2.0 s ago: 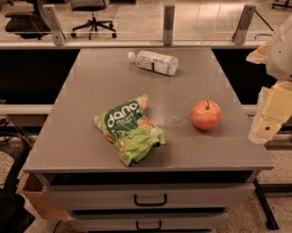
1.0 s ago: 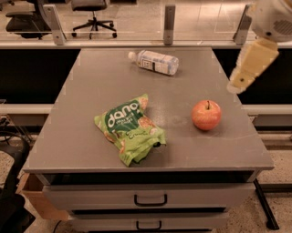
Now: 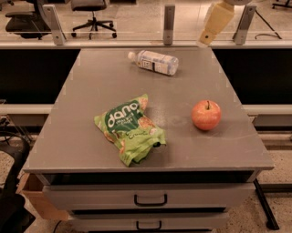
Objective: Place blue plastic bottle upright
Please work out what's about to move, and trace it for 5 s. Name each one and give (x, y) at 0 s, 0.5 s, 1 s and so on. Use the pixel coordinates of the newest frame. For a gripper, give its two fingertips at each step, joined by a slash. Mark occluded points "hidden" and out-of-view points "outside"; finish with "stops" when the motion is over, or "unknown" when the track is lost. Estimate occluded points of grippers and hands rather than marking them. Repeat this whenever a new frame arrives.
robot gripper with yellow fingers: (201, 44)/(216, 5) (191, 41)/(204, 2) (177, 41)/(188, 4) (167, 48)/(178, 14) (157, 55)/(168, 25) (150, 59)/(161, 32) (148, 60)/(159, 33) (149, 61)/(158, 35) (155, 61)/(163, 35) (155, 60)/(164, 35) (151, 60)/(162, 35)

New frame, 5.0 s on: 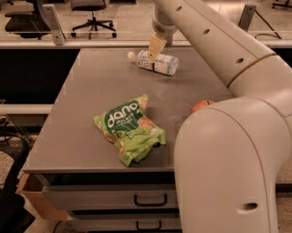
clear plastic bottle with white cap: (155, 62) (155, 62) (155, 62) (155, 62) (155, 62) (155, 62) (155, 62) (154, 63) (155, 62) (159, 61) (163, 61)
green chip bag: (130, 129) (130, 129) (130, 129) (130, 129) (130, 129) (130, 129) (130, 129) (128, 127) (124, 126) stops
robot gripper with yellow fingers: (151, 60)/(162, 35) (150, 65)/(161, 40) (148, 68)/(159, 43) (145, 71)/(156, 46) (143, 73)/(154, 48) (141, 76)/(152, 50) (141, 78)/(151, 52) (144, 73)/(150, 56) (146, 70)/(149, 58) (150, 69)/(153, 58) (154, 68)/(157, 57)

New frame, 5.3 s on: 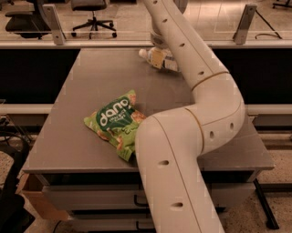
clear plastic bottle with white cap: (166, 60) (175, 53) (184, 47) (191, 47) (201, 51) (209, 57) (210, 64) (211, 47) (211, 32) (210, 23) (206, 24)
robot gripper with yellow fingers: (157, 68)/(160, 56) (166, 61)/(170, 50) (175, 56)/(178, 44) (182, 56)/(186, 44) (189, 59)/(194, 46) (195, 65)/(202, 51) (197, 70)/(205, 56) (198, 53)/(206, 41) (199, 38)/(206, 26) (198, 27)/(206, 16) (194, 28)/(203, 18)

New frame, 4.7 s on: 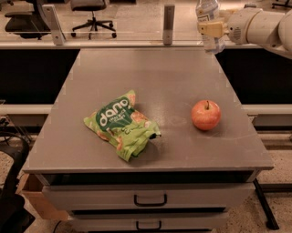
clear plastic bottle with white cap: (210, 23) (204, 25) (198, 31) (194, 38) (193, 45) (192, 49) (192, 51) stops
robot gripper with yellow fingers: (198, 27)/(205, 16) (193, 30)/(201, 21) (188, 37)/(197, 28) (184, 43)/(194, 34) (183, 49)/(193, 40) (183, 54)/(193, 44) (183, 57)/(193, 45) (183, 57)/(193, 46) stops

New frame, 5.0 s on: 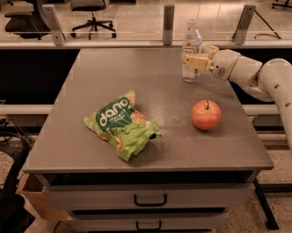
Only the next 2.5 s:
robot gripper with yellow fingers: (182, 57)/(193, 47) (182, 57)/(193, 47) (182, 56)/(193, 47) (182, 56)/(193, 47) (182, 56)/(193, 47) (179, 66)/(198, 42)

